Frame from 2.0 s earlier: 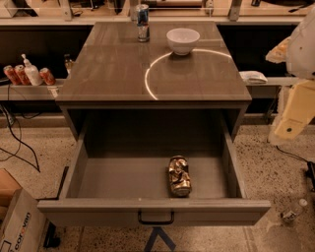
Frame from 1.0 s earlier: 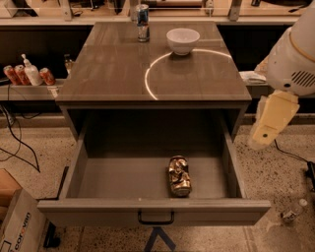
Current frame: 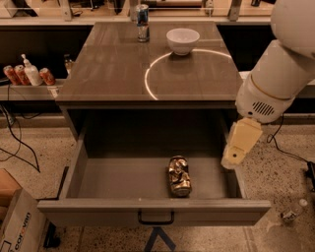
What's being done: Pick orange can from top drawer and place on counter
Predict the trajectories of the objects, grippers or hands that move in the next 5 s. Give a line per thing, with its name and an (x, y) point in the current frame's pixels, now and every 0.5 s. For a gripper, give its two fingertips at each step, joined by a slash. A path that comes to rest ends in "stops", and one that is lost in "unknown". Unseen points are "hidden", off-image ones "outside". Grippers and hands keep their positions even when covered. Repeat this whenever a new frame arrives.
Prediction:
crumpled orange can: (180, 176) (180, 176) (180, 176) (180, 176) (180, 176) (180, 176) (180, 176) (180, 176) (188, 174) (190, 167) (193, 152)
robot gripper with yellow fingers: (227, 166)/(240, 99) (222, 166)/(237, 103) (208, 164)/(227, 110) (191, 163)/(214, 118) (177, 165)/(202, 125) (167, 169)/(197, 136) (161, 175)/(202, 152) (165, 178)/(203, 165) (175, 179)/(200, 172) (178, 172)/(200, 162) (181, 156)/(201, 143)

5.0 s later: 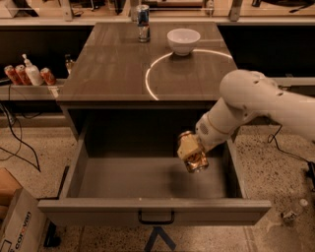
crumpled orange can: (193, 152) (201, 132) (209, 103) (213, 80) (214, 75) (203, 71) (179, 56) (158, 52) (138, 49) (132, 54) (126, 58)
robot gripper with yellow fingers: (181, 156)/(201, 143) (188, 140)/(205, 123) (198, 113)/(212, 91) (204, 92)/(217, 66) (204, 87)/(218, 60) (193, 83)/(208, 57) (169, 67)/(185, 42) (149, 64)/(165, 39) (129, 60)/(145, 36) (123, 64)/(139, 42) (117, 68)/(132, 48)

